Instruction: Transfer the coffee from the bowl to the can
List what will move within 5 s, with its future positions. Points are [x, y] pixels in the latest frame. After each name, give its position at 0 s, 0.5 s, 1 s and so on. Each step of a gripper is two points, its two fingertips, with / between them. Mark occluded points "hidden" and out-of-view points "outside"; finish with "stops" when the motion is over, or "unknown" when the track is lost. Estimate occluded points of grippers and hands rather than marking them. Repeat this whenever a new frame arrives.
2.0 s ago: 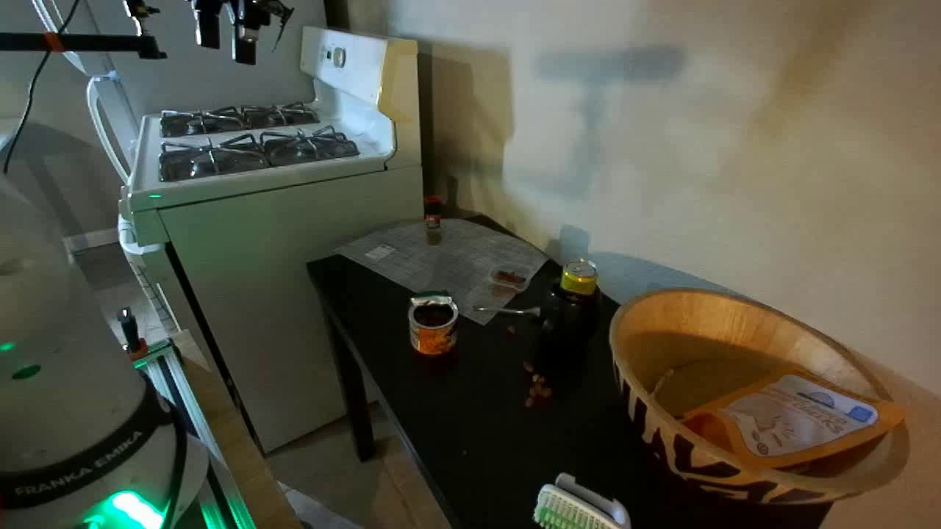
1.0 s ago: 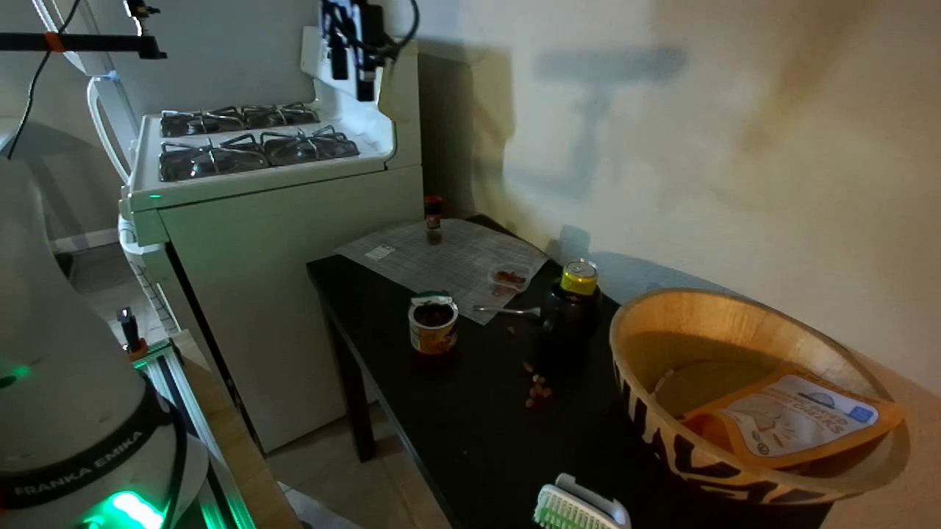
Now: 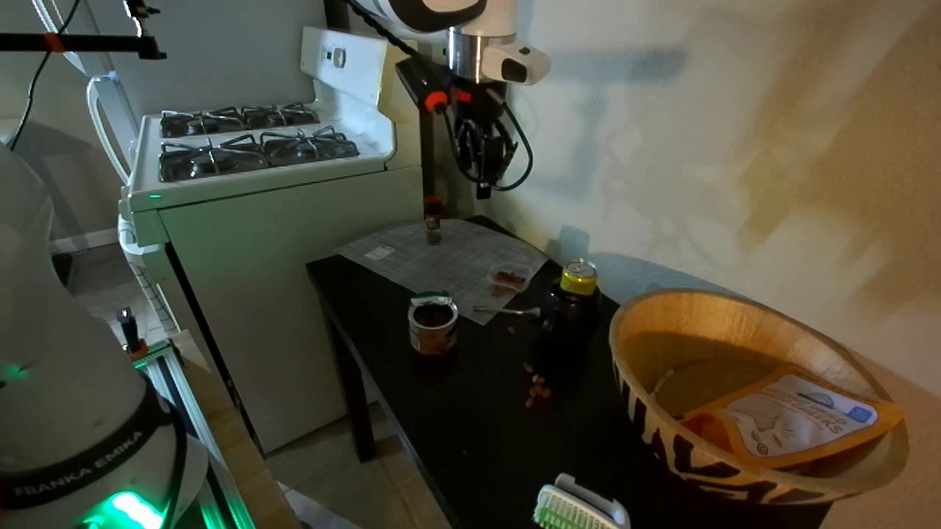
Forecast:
small clear plastic bowl: [510, 278] [510, 278] [510, 278] [510, 278] [510, 278] [512, 275] [503, 254] [463, 240] [436, 277] [429, 294] [431, 290]
gripper: [485, 198]/[467, 172] [513, 261]/[502, 232] [520, 278]/[514, 257] [519, 288]/[515, 271] [518, 293]/[514, 280] [522, 289]/[521, 284] [513, 255]/[511, 251] [474, 242]/[472, 236] [454, 283]/[450, 276] [454, 293]/[449, 288] [446, 285]/[442, 282]

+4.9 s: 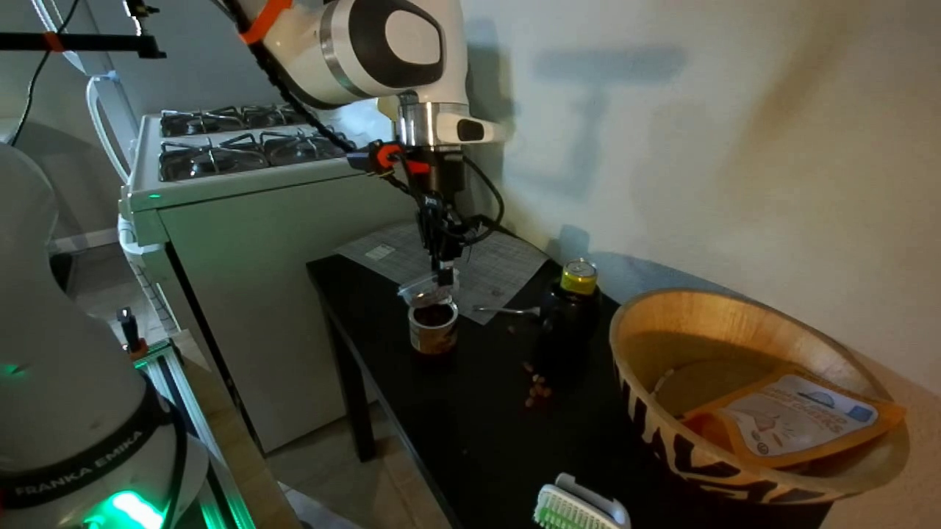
small clear plastic bowl: [429, 289] [435, 291] [438, 286] [439, 280] [438, 272] [435, 261] [440, 254] [445, 250] [447, 244] [444, 234] [440, 224]
gripper: [447, 284]/[443, 281] [450, 283]/[447, 282] [452, 271]/[449, 272] [454, 264]/[452, 267] [450, 250]/[448, 254] [446, 232]/[445, 239] [450, 222]/[449, 230] [449, 213]/[447, 222] [469, 220]/[466, 226] [473, 245]/[469, 247] [450, 216]/[449, 215]

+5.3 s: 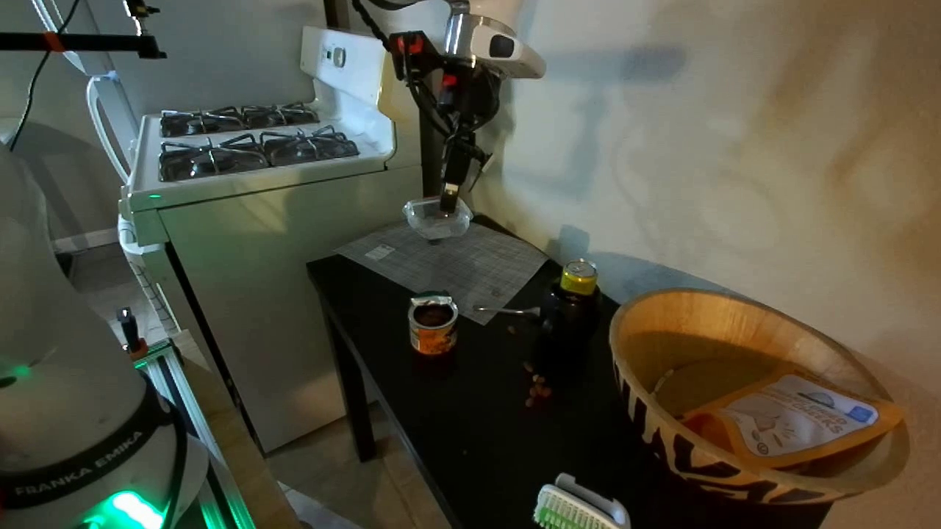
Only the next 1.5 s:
small clear plastic bowl: [438, 219] [471, 221] [498, 228] [487, 229]
gripper: [449, 212]/[448, 211] [476, 223]/[478, 219] [499, 231]/[501, 227] [485, 240]/[487, 236]

